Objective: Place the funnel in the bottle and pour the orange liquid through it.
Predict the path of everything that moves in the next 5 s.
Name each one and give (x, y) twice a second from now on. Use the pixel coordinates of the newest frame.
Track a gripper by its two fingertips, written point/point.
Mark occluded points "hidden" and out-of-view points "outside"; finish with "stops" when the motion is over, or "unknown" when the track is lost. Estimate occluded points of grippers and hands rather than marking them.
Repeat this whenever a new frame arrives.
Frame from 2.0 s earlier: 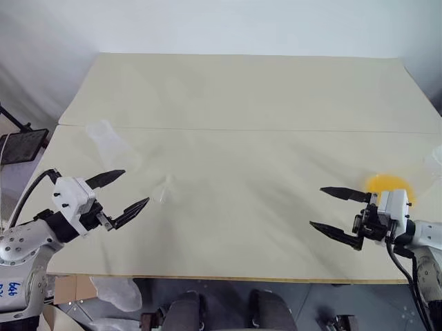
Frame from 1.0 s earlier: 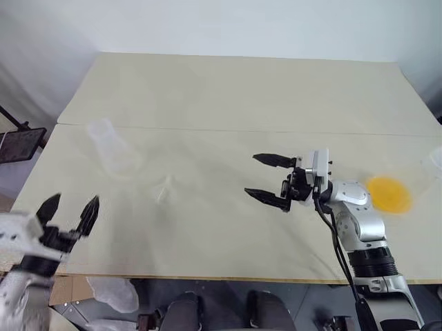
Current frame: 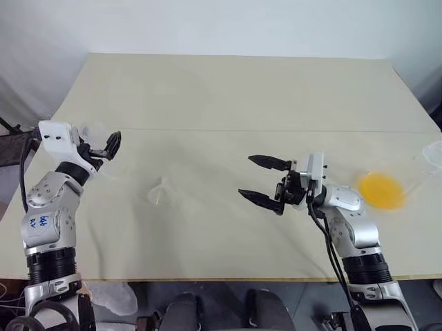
frosted plastic flask: (110, 151) (106, 150) (220, 150) (250, 171) (248, 180) stops
clear funnel: (160, 191) (160, 191) (160, 191) hidden hidden hidden (150, 187) (150, 187) (150, 187) (149, 186) (147, 185)
left gripper: (84, 129)/(119, 131) (86, 126)/(117, 127) (224, 126)/(238, 140) (264, 143)/(271, 168) (254, 137)/(262, 167) (250, 141)/(257, 172) (231, 150)/(238, 182) (159, 183)/(179, 205) (87, 217)/(121, 227) (108, 205)/(134, 213) (126, 191)/(140, 197)
right gripper: (248, 157)/(238, 190) (249, 155)/(238, 187) (309, 167)/(289, 196) (328, 171)/(302, 199) (318, 165)/(295, 194) (309, 160)/(288, 189) (306, 162)/(287, 191) (292, 165)/(281, 197) (277, 168)/(274, 202) (277, 171)/(275, 205) (282, 174)/(276, 207)

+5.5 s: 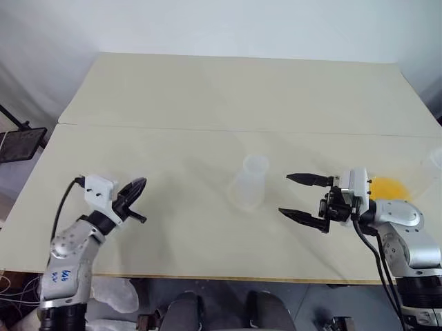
clear funnel: (145, 183) (218, 116) (248, 148) (253, 157) stops
large clear conical bottle: (403, 178) (403, 178) (403, 178) (403, 178) (403, 178) (403, 178) (403, 178) (403, 178) (403, 178) (403, 178) (372, 162)
left gripper: (144, 178)/(146, 180) (219, 122)/(219, 126) (244, 148)/(244, 152) (260, 151)/(251, 169) (221, 123)/(225, 161) (210, 154)/(221, 187) (210, 176)/(222, 210) (212, 179)/(226, 214) (211, 178)/(227, 214) (213, 176)/(228, 211) (211, 171)/(227, 206)
right gripper: (286, 177)/(278, 209) (323, 177)/(304, 204) (328, 180)/(305, 205) (323, 180)/(300, 204) (328, 157)/(301, 179) (399, 199)/(373, 209) (441, 217)/(418, 220) (441, 176)/(409, 177) (441, 154)/(408, 154) (441, 148)/(413, 148) (402, 131)/(373, 139)

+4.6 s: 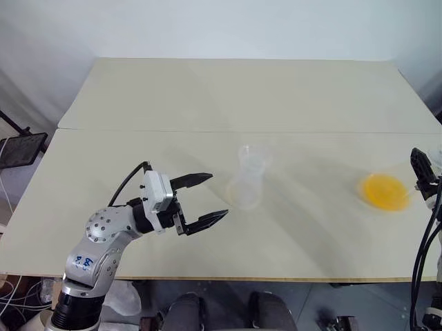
large clear conical bottle: (403, 178) (363, 157) (316, 131) (310, 116) (310, 106) (311, 96) (308, 95) (306, 96) (305, 95) (308, 92) (311, 89)
left gripper: (213, 175)/(229, 210) (210, 170)/(226, 204) (207, 164)/(224, 196) (208, 163)/(225, 195) (208, 164)/(225, 196) (209, 165)/(226, 196) (206, 165)/(225, 196) stops
right gripper: (441, 148)/(414, 148) (389, 126)/(361, 136) (322, 103)/(300, 123) (303, 97)/(285, 121) (288, 97)/(277, 123) (272, 97)/(268, 125) (268, 100)/(266, 127) (265, 102)/(265, 129) (262, 103)/(264, 130) (264, 102)/(266, 129) (266, 101)/(268, 128)

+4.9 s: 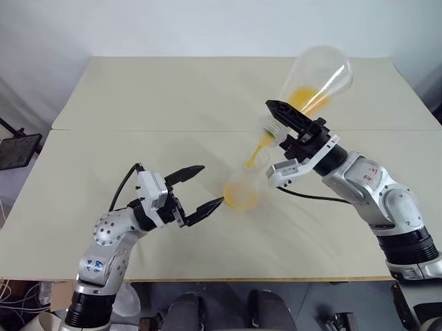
large clear conical bottle: (311, 90) (313, 87) (315, 82) (314, 81) (314, 75) (311, 75) (301, 80) (302, 77) (303, 75) (303, 88) (362, 116)
left gripper: (205, 167)/(224, 197) (206, 168)/(225, 199) (195, 173)/(214, 204) (180, 174)/(199, 206) (182, 176)/(202, 207) (191, 173)/(211, 203) (196, 173)/(216, 204) (198, 172)/(218, 203) (200, 168)/(220, 201) (202, 170)/(222, 203) (204, 175)/(222, 209)
right gripper: (266, 101)/(267, 128) (268, 101)/(269, 128) (268, 96)/(269, 124) (267, 96)/(269, 123) (267, 91)/(268, 118) (265, 92)/(267, 119) (255, 98)/(258, 125) (253, 97)/(258, 123) (256, 94)/(260, 121) (263, 91)/(262, 121) (384, 84)/(349, 92)

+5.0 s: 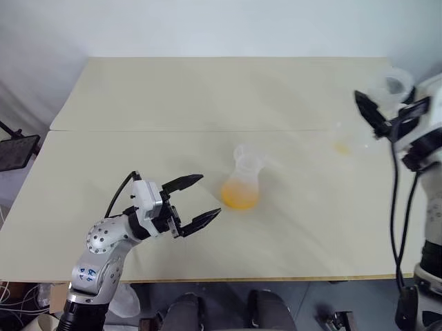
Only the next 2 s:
large clear conical bottle: (366, 118) (391, 164) (418, 191) (421, 195) (421, 195)
left gripper: (204, 176)/(222, 209) (207, 175)/(224, 208) (207, 175)/(224, 208) (207, 176)/(223, 209) (199, 173)/(214, 205)
right gripper: (392, 83)/(355, 90) (419, 127)/(394, 130) (439, 156)/(433, 156) outside outside

